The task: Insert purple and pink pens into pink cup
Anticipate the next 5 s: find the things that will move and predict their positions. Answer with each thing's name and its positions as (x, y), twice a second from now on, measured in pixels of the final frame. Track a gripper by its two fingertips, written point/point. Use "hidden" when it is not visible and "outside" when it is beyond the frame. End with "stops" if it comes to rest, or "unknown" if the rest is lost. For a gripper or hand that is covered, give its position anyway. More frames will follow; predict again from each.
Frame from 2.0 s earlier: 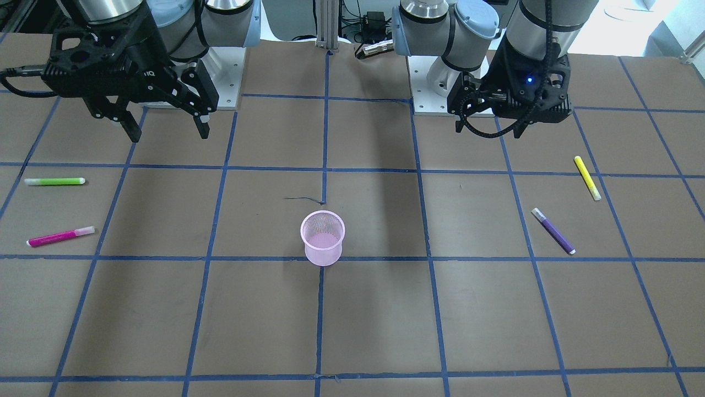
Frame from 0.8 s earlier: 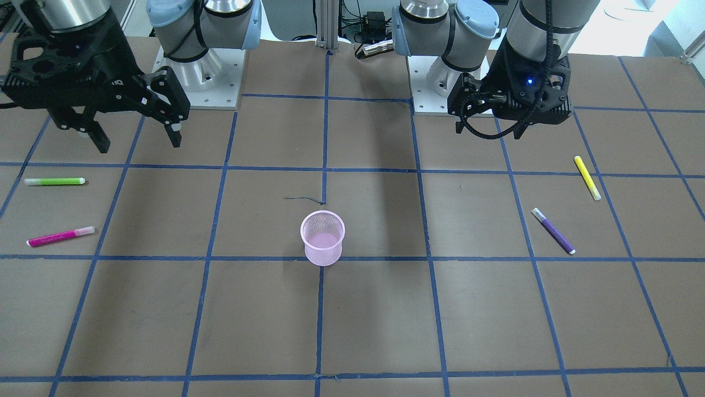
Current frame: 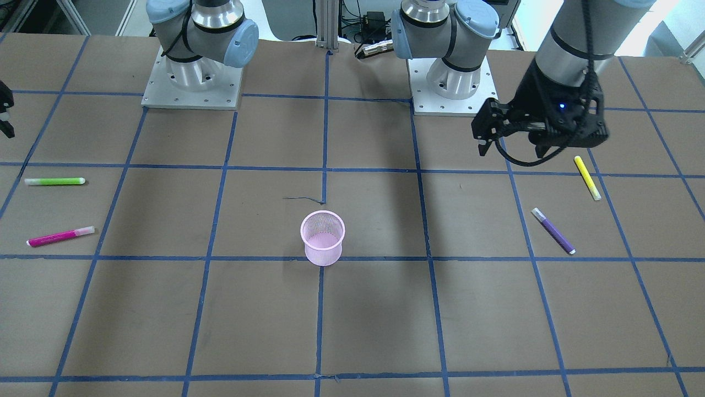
robot's left gripper: (533, 154)/(481, 152) (601, 174)/(556, 182) (635, 192)/(600, 208) (634, 209)/(602, 227) (624, 228)/(595, 247) (607, 239)/(579, 257) (589, 240)/(563, 259) (581, 239)/(557, 257) (581, 241)/(558, 259) (577, 244)/(558, 258) (574, 248)/(561, 258)
robot's right gripper: (10, 136)/outside outside outside (19, 206)/(4, 246) (36, 214)/(26, 249) (50, 213)/(43, 246) (52, 217)/(46, 248) (50, 223)/(45, 250) (52, 230)/(49, 244) (51, 234)/(50, 241) (45, 232)/(44, 238)

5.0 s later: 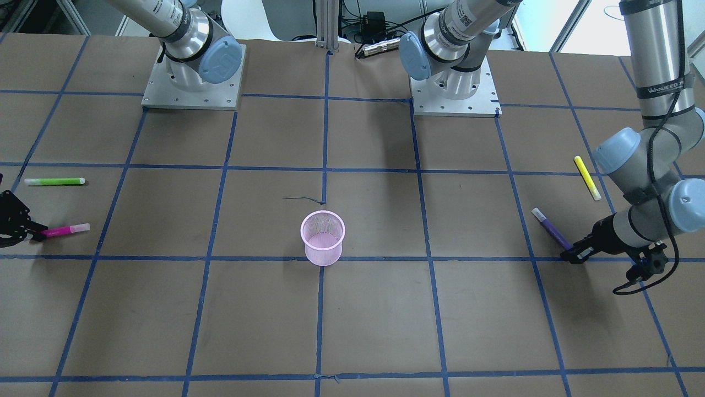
pink pen: (57, 232) (45, 226) (60, 216) (89, 205) (147, 199) (215, 195) (281, 191) (300, 209) (308, 222) (316, 235) (317, 237)
purple pen: (553, 230) (550, 234) (560, 238) (579, 243) (586, 247) (589, 251) (592, 255) (589, 254) (586, 251) (582, 249) (561, 259)
robot's left gripper: (574, 248)/(561, 258) (569, 255)/(565, 258) (583, 258)/(579, 261) (606, 262)/(602, 266) (618, 265)/(613, 269) (619, 268)/(614, 272) (622, 277)/(616, 281) (621, 276)/(616, 280) (617, 269)/(612, 273) (612, 269)/(606, 273) (604, 275)/(599, 279)
robot's right gripper: (45, 232)/(44, 238) (26, 225)/(24, 232) (26, 212)/(23, 220) (62, 199)/(59, 207) (130, 186)/(127, 194) (212, 177)/(209, 185) (271, 182)/(269, 189) (291, 200)/(289, 207) (294, 209)/(293, 216) (297, 211)/(295, 224) (278, 190)/(269, 220)

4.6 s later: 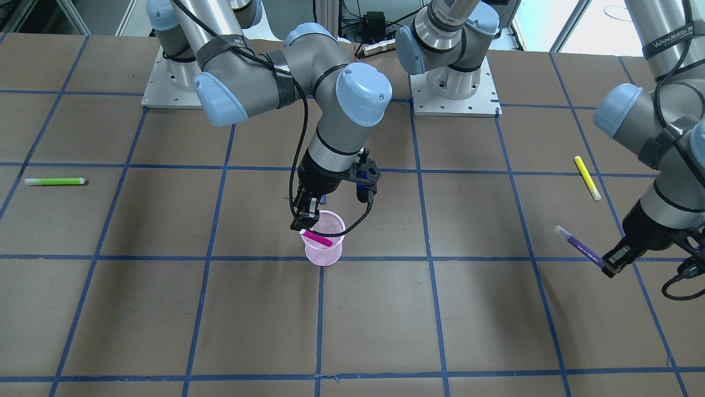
purple pen: (582, 248) (555, 262) (502, 273) (418, 271) (371, 253) (340, 240) (337, 236) (333, 231) (330, 230) (329, 233) (328, 237)
robot's left gripper: (611, 271)/(606, 274) (601, 277)/(595, 281) (539, 296)/(533, 300) (439, 289)/(432, 293) (390, 271)/(382, 274) (363, 255)/(355, 258) (357, 249)/(350, 252) (356, 246)/(348, 248) (348, 245)/(340, 248) (359, 239)/(327, 249) (414, 240)/(367, 252)
robot's right gripper: (297, 207)/(295, 227) (264, 184)/(252, 215) (200, 148)/(165, 182) (177, 126)/(121, 151) (189, 130)/(128, 143) (221, 141)/(161, 144) (219, 149)/(161, 144) stops

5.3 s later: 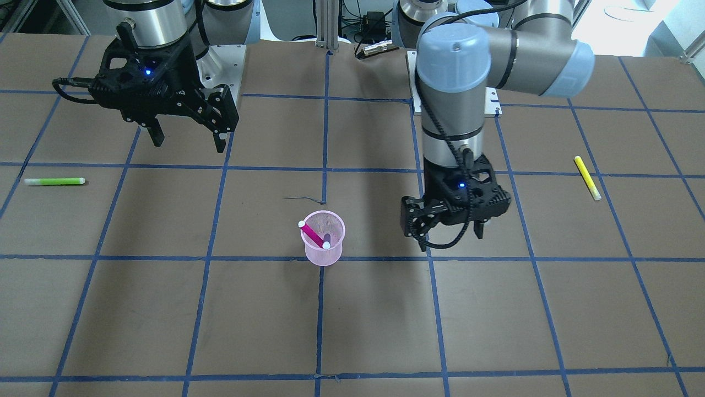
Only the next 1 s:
robot's left gripper: (469, 237)/(419, 249) (524, 219)/(473, 228) (512, 192)/(464, 198)

